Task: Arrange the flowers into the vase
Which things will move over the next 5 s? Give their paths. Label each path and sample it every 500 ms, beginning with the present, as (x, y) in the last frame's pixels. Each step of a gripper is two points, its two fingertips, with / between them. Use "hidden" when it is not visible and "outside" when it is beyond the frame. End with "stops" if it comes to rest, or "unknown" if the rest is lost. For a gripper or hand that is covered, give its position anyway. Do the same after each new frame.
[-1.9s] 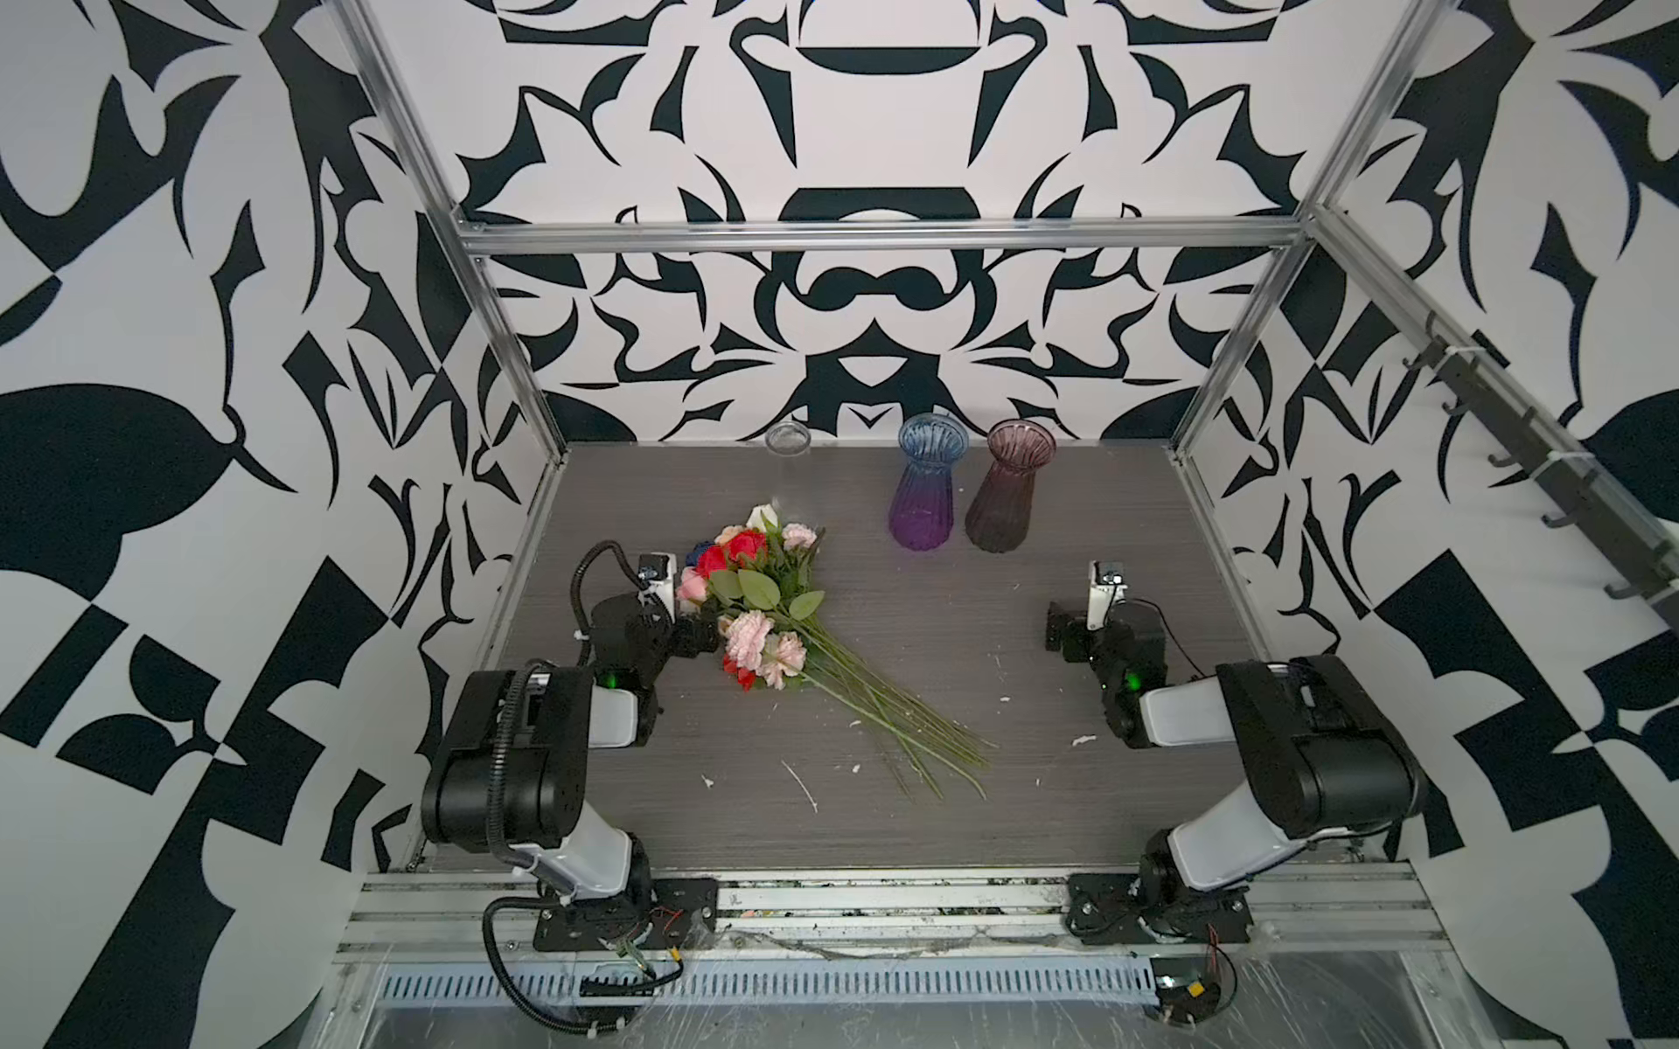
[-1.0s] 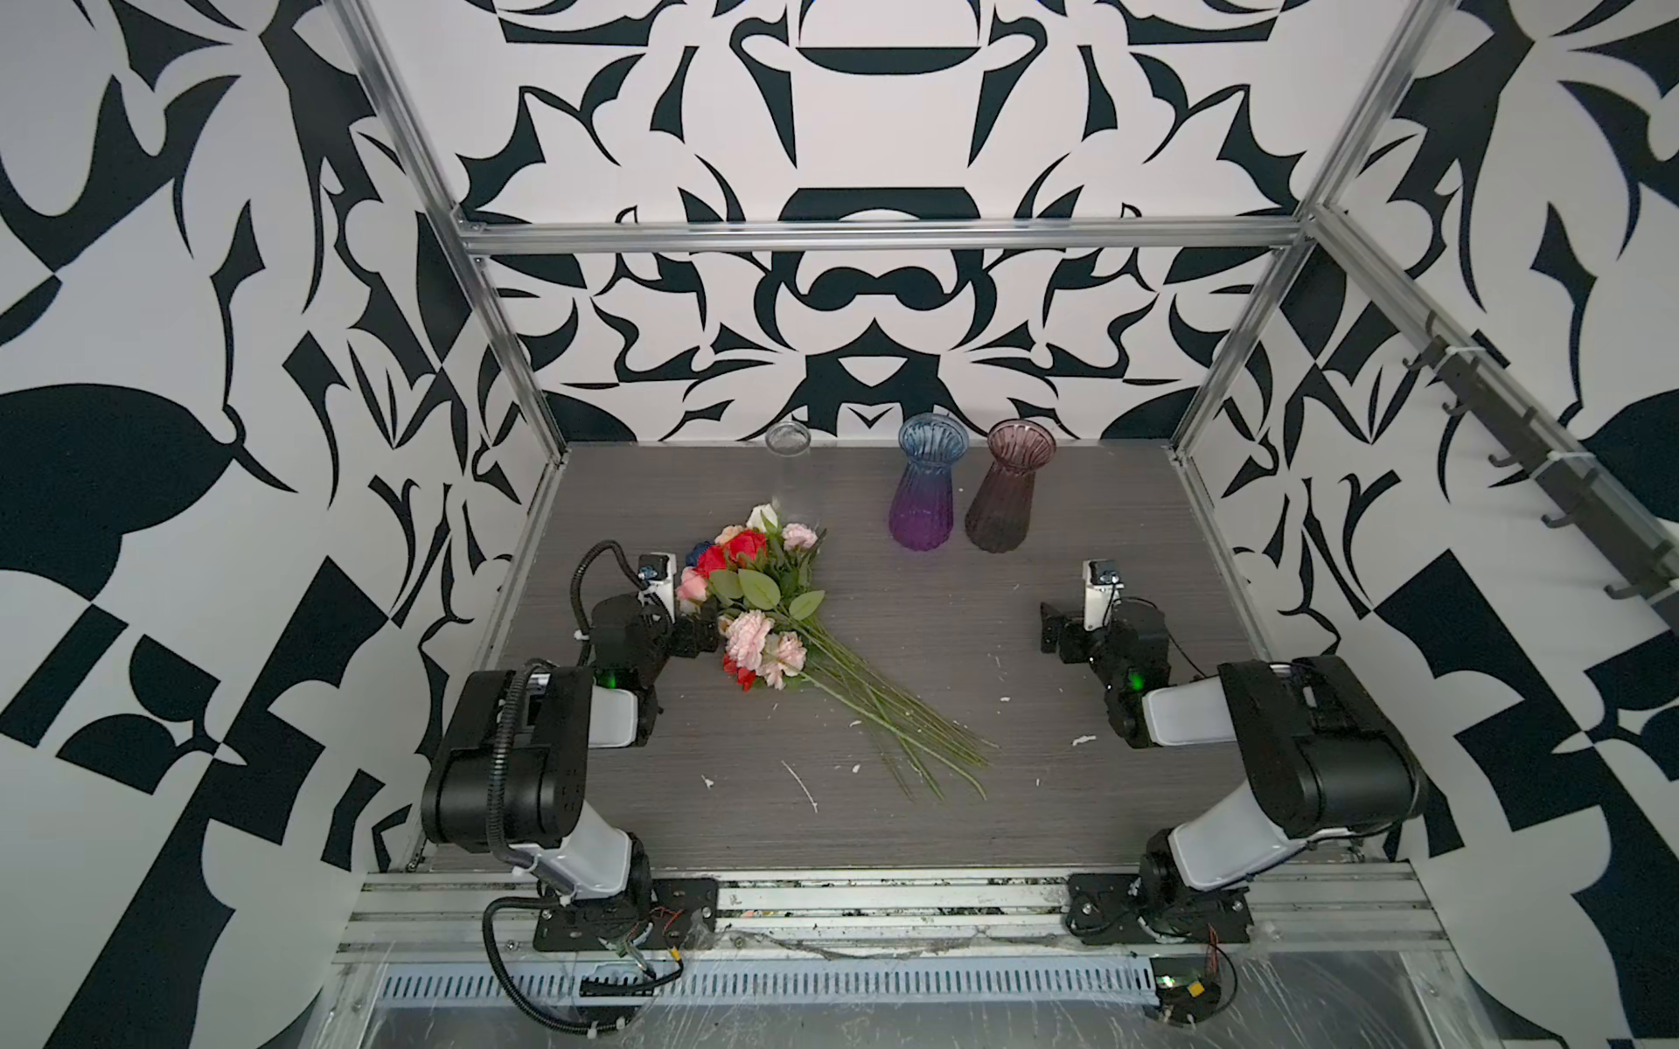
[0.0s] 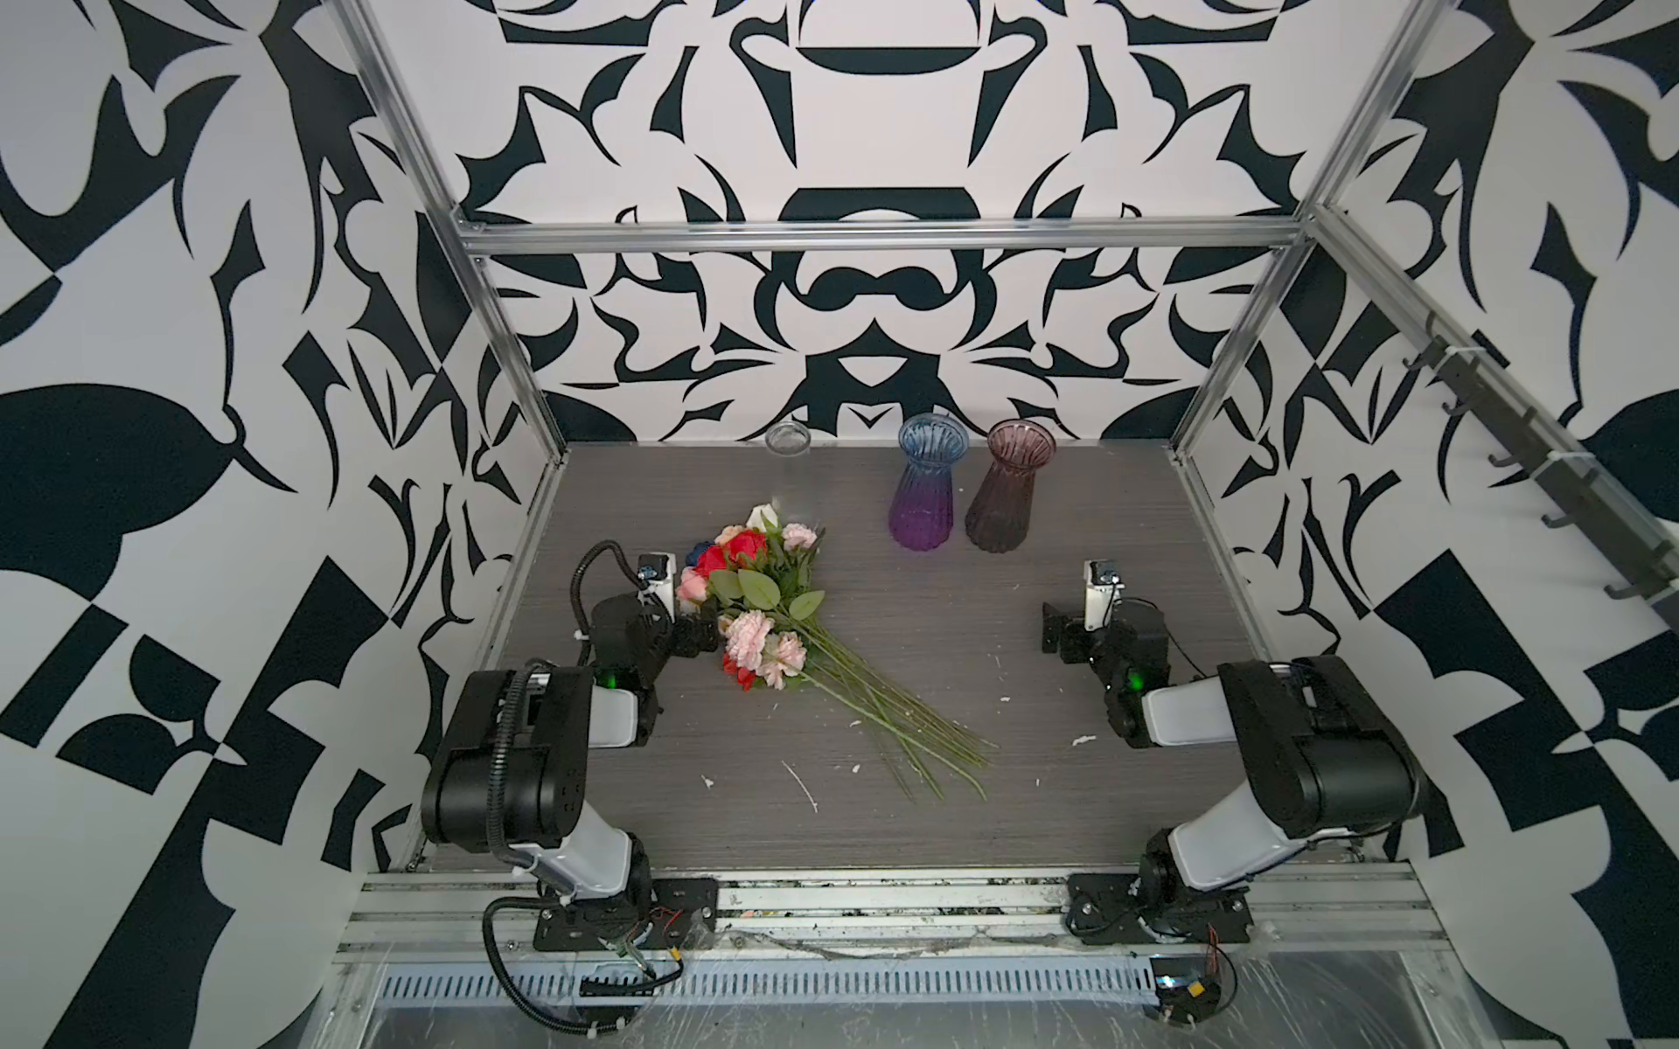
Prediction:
stem with two pink blooms: (798, 674) (790, 722) (784, 750) stops
robot's left gripper: (656, 590)/(715, 595) (676, 549)/(750, 557) (702, 649)/(761, 638) (708, 682)/(760, 662) stops
robot's right gripper: (1049, 607)/(1110, 604) (1068, 540)/(1133, 551) (958, 629)/(1008, 636) (881, 735)/(912, 715) (816, 537)/(849, 531) (797, 484)/(829, 489) (791, 466)/(821, 475) (793, 433)/(822, 446) (789, 438)/(817, 452) (811, 452)/(833, 462) (831, 473)/(844, 478)

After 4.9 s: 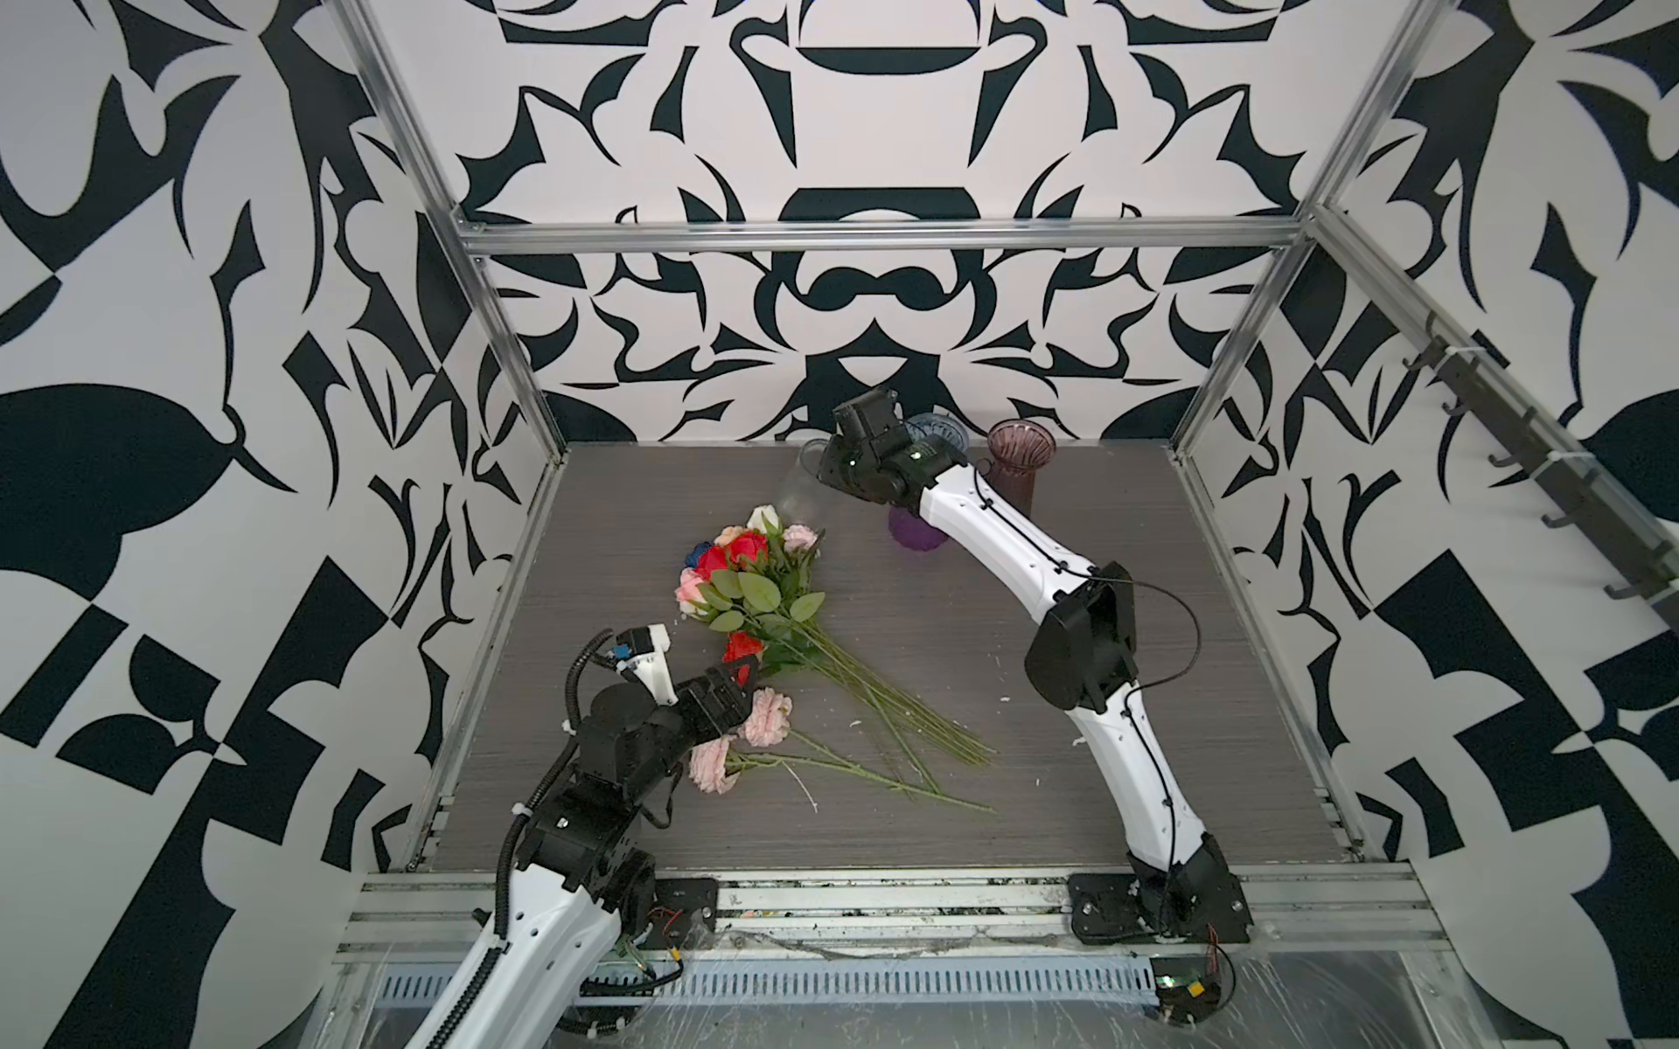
clear glass vase: (805, 485) (821, 517) (861, 564) (902, 612) (933, 650) stops
maroon glass vase: (1007, 485) (1007, 485) (1007, 485) (1007, 485) (1007, 485) (1007, 485) (1007, 485) (1007, 485) (1040, 490) (1102, 499) (1130, 505)
robot's right gripper: (825, 465)/(842, 472) (852, 494)/(855, 495) (894, 527)/(898, 528) (947, 556)/(950, 556) (954, 606)/(958, 606) (936, 600)/(966, 600) (1032, 446)/(1061, 454) (1039, 454)/(1058, 465) (1055, 456)/(1059, 458) (1164, 473)/(1167, 475) (1156, 449)/(1188, 475)

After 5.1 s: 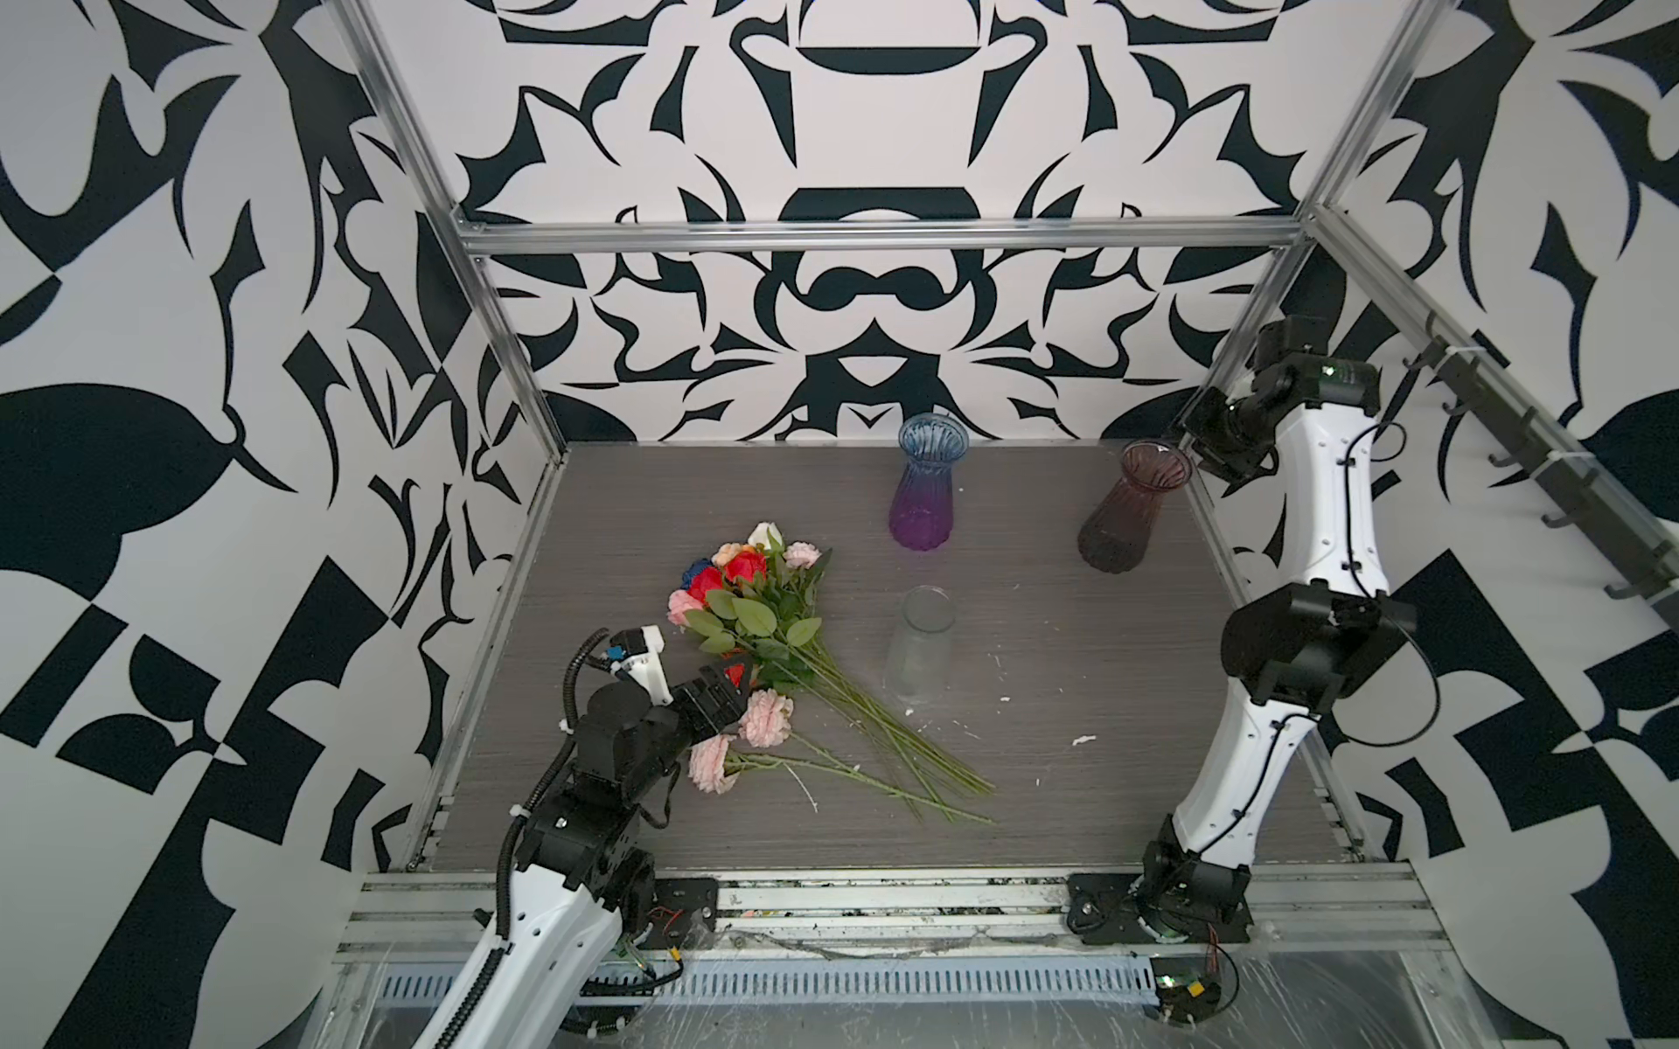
blue and purple vase: (926, 483) (926, 483) (921, 480) (918, 480) (918, 480) (934, 481) (992, 483) (1007, 485) stops
robot's left gripper: (702, 681)/(748, 658) (702, 681)/(747, 658) (702, 680)/(747, 658) (702, 678)/(747, 657) (701, 678)/(746, 657) (701, 677)/(745, 656) (700, 679)/(745, 658) (700, 681)/(744, 659) (699, 682)/(744, 660) (703, 688)/(746, 664) (728, 760)/(750, 729)
robot's right gripper: (1164, 435)/(1197, 462) (1034, 385)/(1060, 402) (950, 428)/(968, 441) (954, 434)/(961, 440) (954, 440)/(958, 443) (967, 441)/(969, 442) (1050, 448)/(1051, 450) (1051, 446)/(1054, 449) (1053, 429)/(1069, 442) (1035, 591)/(1055, 592) (1011, 744)/(1022, 746)

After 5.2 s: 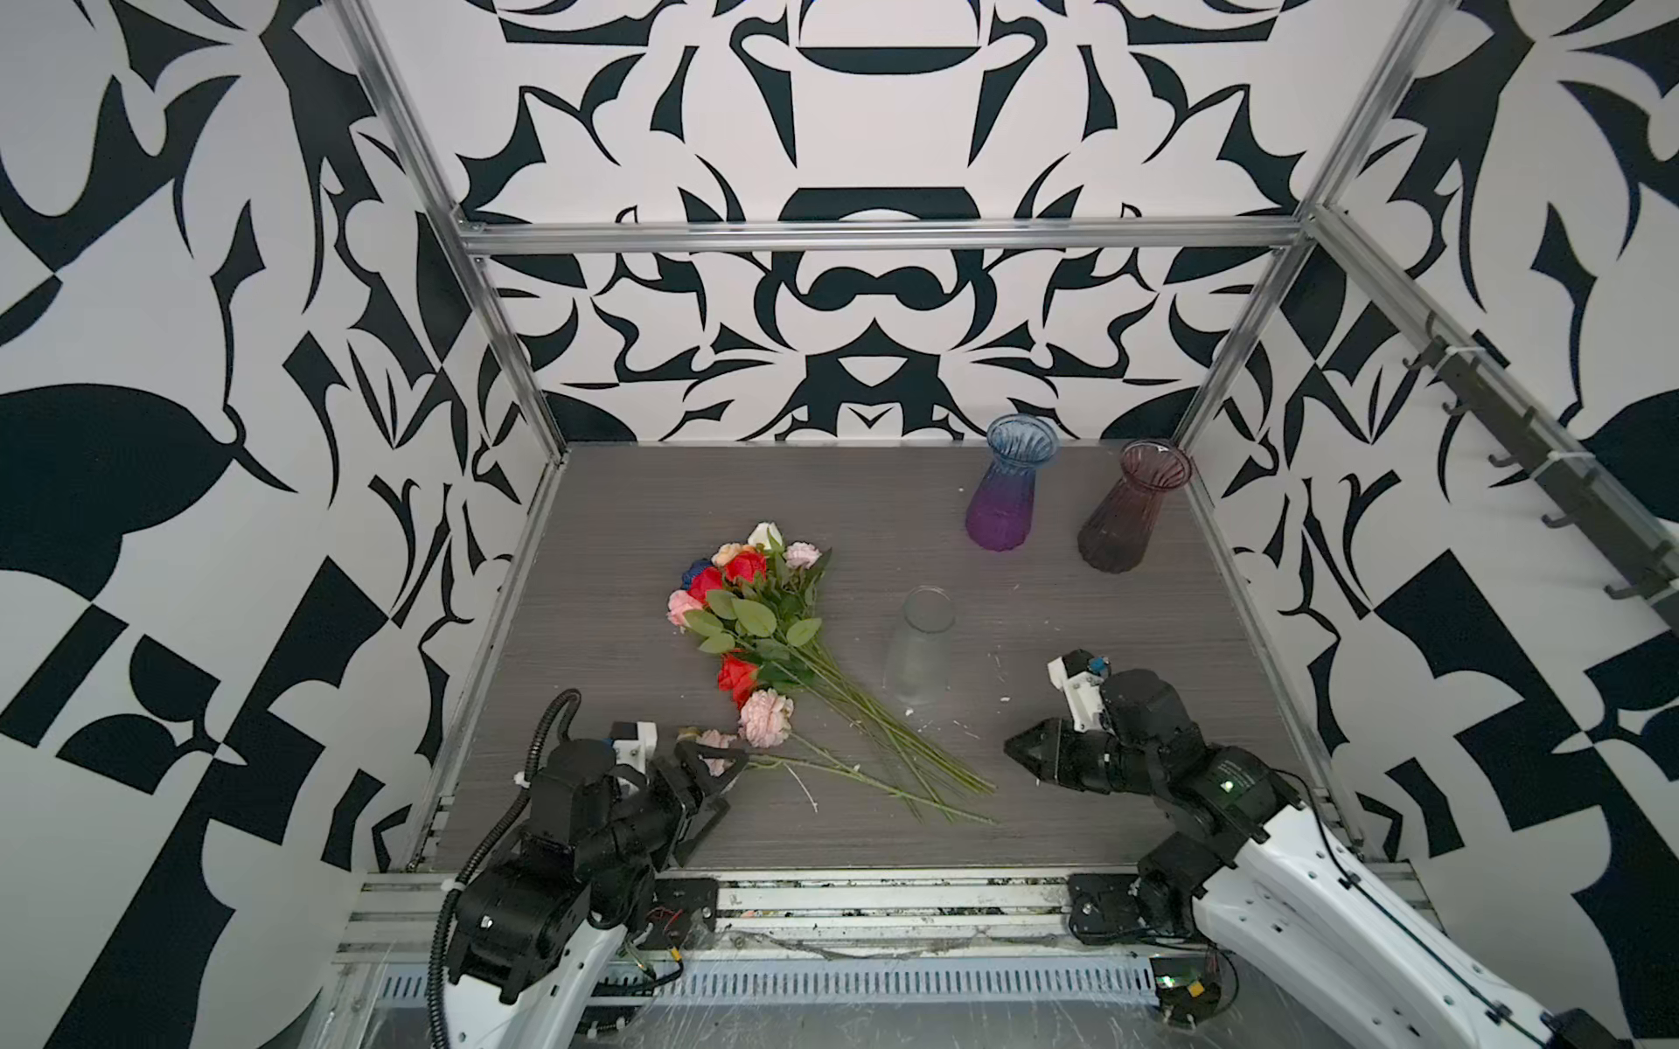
stem with two pink blooms: (784, 750) (784, 750) (784, 750) (784, 750) (782, 719) (782, 643) (782, 566) (808, 512) (819, 505) (821, 500) (834, 496)
robot's left gripper: (727, 802)/(746, 759) (743, 808)/(757, 757) (731, 726)/(745, 688) (725, 721)/(739, 687) (725, 723)/(739, 689) (728, 721)/(740, 690) (743, 677)/(754, 667) (763, 596)/(791, 606) (855, 606)/(885, 637) (844, 594)/(876, 616) (840, 593)/(872, 615)
robot's right gripper: (1006, 747)/(1016, 750) (933, 802)/(947, 795) (830, 773)/(844, 758) (809, 750)/(823, 736) (801, 747)/(812, 737) (803, 723)/(804, 722) (809, 570)/(810, 569) (843, 517)/(845, 517) (836, 519)/(838, 518) (836, 524)/(837, 524) (852, 518)/(854, 518)

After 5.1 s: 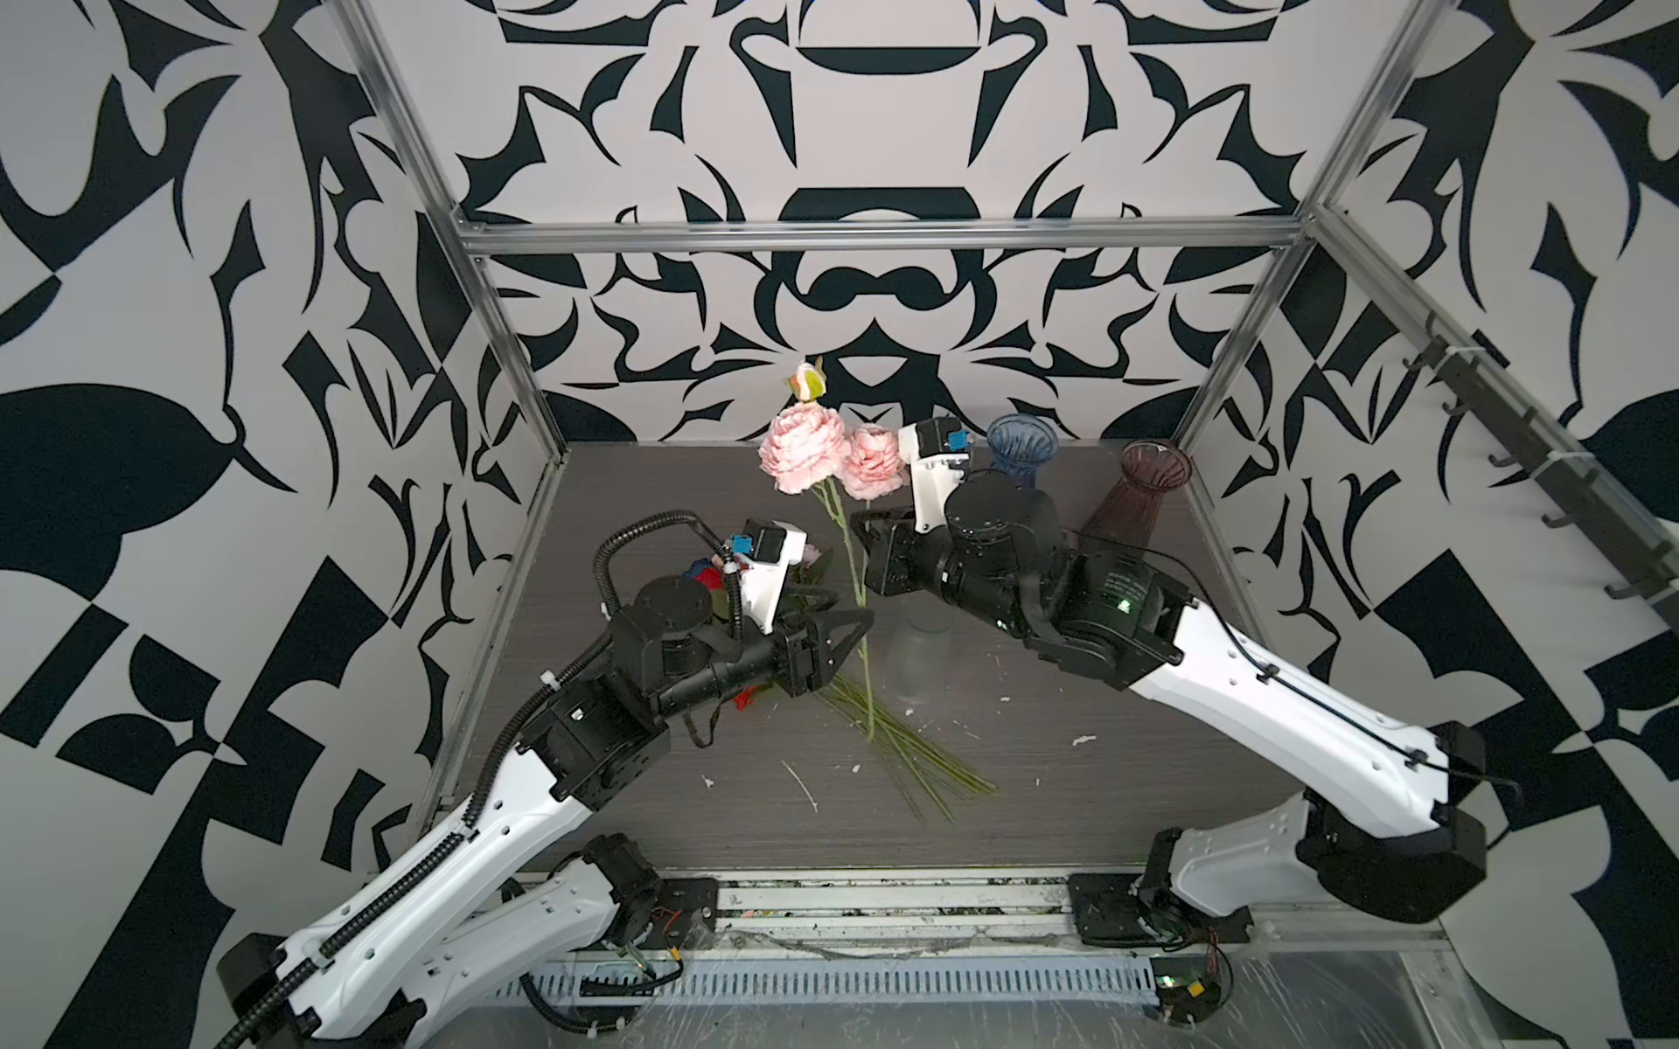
stem with two pink blooms: (837, 496) (828, 503) (807, 508) (837, 489) (887, 462) (920, 444) (948, 498) (960, 546) (960, 541) stops
robot's left gripper: (839, 592)/(872, 615) (859, 602)/(865, 606) (847, 604)/(849, 605) (853, 590)/(854, 591) (914, 544)/(916, 546) (955, 507)/(957, 509) (922, 549)/(954, 582) (821, 625)/(854, 659) (751, 687)/(779, 712) stops
robot's right gripper: (853, 518)/(855, 517) (839, 536)/(840, 536) (859, 542)/(897, 536) (1014, 599)/(1055, 598) (1010, 696)/(1048, 696) (1021, 695)/(1054, 697) (1016, 696)/(1049, 697) (954, 697)/(993, 688) (919, 673)/(968, 639) (904, 660)/(953, 623) (901, 629)/(939, 605)

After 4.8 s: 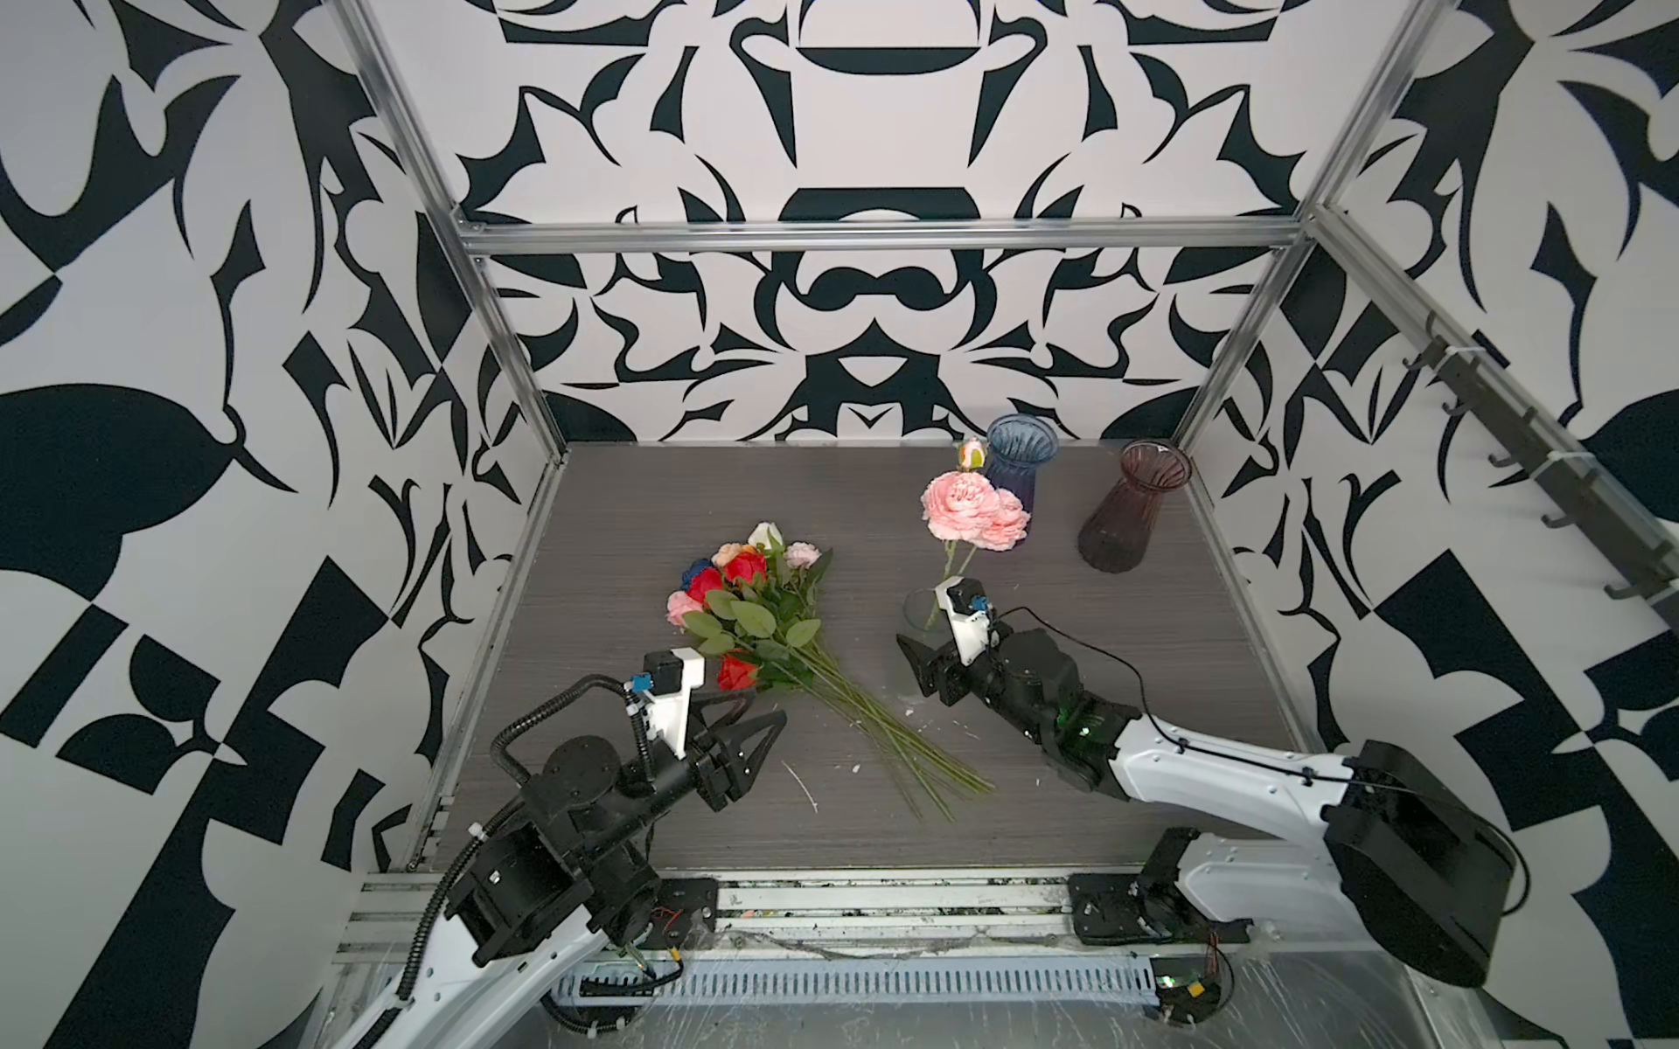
clear glass vase: (921, 645) (910, 619) (916, 582) stops
stem with two pink blooms: (960, 538) (944, 517) (939, 475) stops
red rose: (792, 637) (792, 637) (792, 637) (792, 637) (792, 637) (792, 637) (792, 637) (792, 637) (797, 632) (796, 614) (779, 580)
robot's left gripper: (756, 693)/(785, 715) (756, 690)/(785, 712) (762, 691)/(792, 712) (773, 682)/(806, 700) (753, 676)/(787, 687) (783, 678)/(815, 683) (788, 697)/(813, 684) (804, 680)/(819, 668) (815, 665)/(824, 658) (814, 651)/(815, 650) (794, 567)/(795, 566)
robot's right gripper: (901, 637)/(943, 610) (892, 609)/(930, 585) (892, 572)/(928, 550) (891, 577)/(943, 542) (948, 631)/(990, 599) (917, 692)/(946, 670) stops

